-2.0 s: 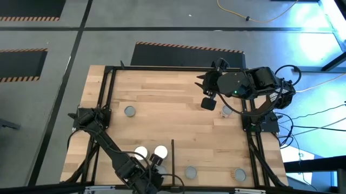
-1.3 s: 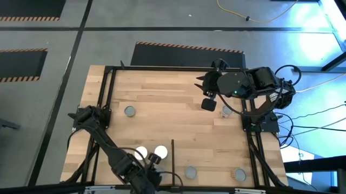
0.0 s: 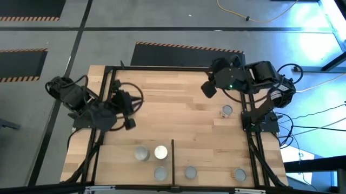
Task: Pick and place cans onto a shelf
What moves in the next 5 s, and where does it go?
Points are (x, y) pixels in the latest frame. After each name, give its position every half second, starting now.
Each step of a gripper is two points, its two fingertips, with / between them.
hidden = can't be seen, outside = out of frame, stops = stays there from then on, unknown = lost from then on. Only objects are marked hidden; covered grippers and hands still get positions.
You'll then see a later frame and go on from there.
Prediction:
robot's left gripper: (143, 98)/(144, 100) (140, 82)/(141, 83) (140, 75)/(141, 77) (140, 73)/(141, 75) stops
robot's right gripper: (205, 72)/(209, 69) (212, 53)/(217, 51) (222, 63)/(226, 62) (222, 72)/(226, 71) (229, 80)/(233, 79) (226, 77)/(229, 76) (227, 78)/(231, 77) (229, 80)/(232, 79) (230, 79)/(230, 79) (226, 76)/(226, 76) (213, 72)/(213, 72)

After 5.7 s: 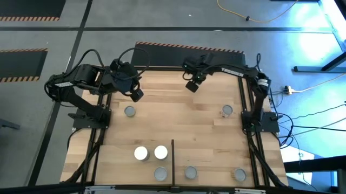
silver can with pale label: hidden hidden hidden (167, 103) (163, 106) (158, 108) (159, 108) (162, 108) (166, 109) stops
robot's left gripper: (140, 75)/(142, 77) (140, 75)/(142, 77) (140, 75)/(142, 77) (139, 87)/(139, 89) (138, 92)/(139, 94) stops
robot's right gripper: (197, 81)/(197, 81) (187, 91)/(187, 91) (174, 97)/(174, 97) (170, 103)/(170, 102) (166, 108)/(166, 107) (162, 107)/(162, 107) (162, 107)/(162, 106) (163, 108)/(163, 107) (169, 108)/(169, 107) stops

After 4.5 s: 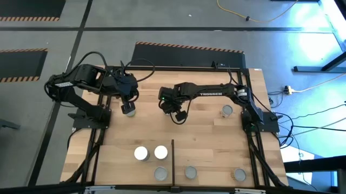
robot's left gripper: (137, 93)/(137, 94) (137, 93)/(137, 94) (137, 93)/(137, 94) (135, 99)/(135, 101) (149, 97)/(148, 99) (160, 110)/(159, 111) (166, 114)/(166, 115) (163, 112)/(162, 113) (162, 111)/(161, 112) (165, 111)/(163, 113) (166, 113)/(165, 115)
robot's right gripper: (170, 110)/(170, 109) (171, 110)/(170, 109) (171, 108)/(170, 106) (168, 91)/(167, 89) (190, 79)/(190, 76) (207, 76)/(207, 74) (210, 79)/(209, 77) stops

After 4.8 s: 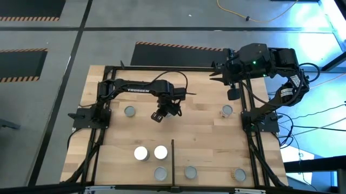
silver can with pale label: (168, 110) (168, 110) (168, 110) (168, 110) (168, 110) (168, 110) hidden hidden (141, 130) (140, 145) (140, 162)
robot's left gripper: (166, 115)/(165, 117) (165, 114)/(164, 115) (166, 112)/(165, 114) (165, 111)/(164, 112) (165, 112)/(164, 114) (165, 112)/(165, 112) (161, 108)/(161, 108) (145, 111)/(145, 111) (136, 131)/(136, 131) (129, 151)/(129, 151) (127, 169)/(127, 169)

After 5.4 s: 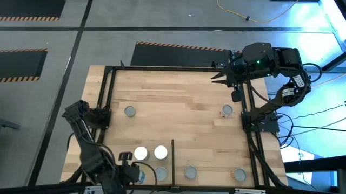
robot's left gripper: (133, 180)/(133, 180) (140, 181)/(140, 181) (139, 177)/(139, 177) (141, 178)/(141, 179) (144, 177)/(144, 179) (143, 180)/(143, 182) (142, 175)/(142, 177) (146, 143)/(146, 145) (144, 108)/(145, 109) (143, 101)/(143, 103) (142, 104)/(143, 106)

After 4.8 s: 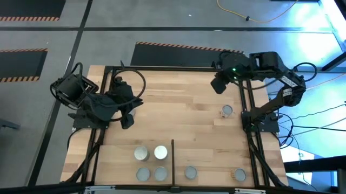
robot's left gripper: (143, 101)/(143, 103) (144, 100)/(144, 101) (144, 96)/(145, 98) (124, 101)/(125, 101) (122, 109)/(123, 110) (124, 109)/(125, 110) (127, 110)/(129, 111) (131, 112)/(132, 113) (131, 114)/(132, 115) stops
robot's right gripper: (214, 77)/(216, 75) (212, 84)/(213, 83) (211, 81)/(212, 79) (211, 80)/(212, 78) (210, 80)/(211, 78) stops

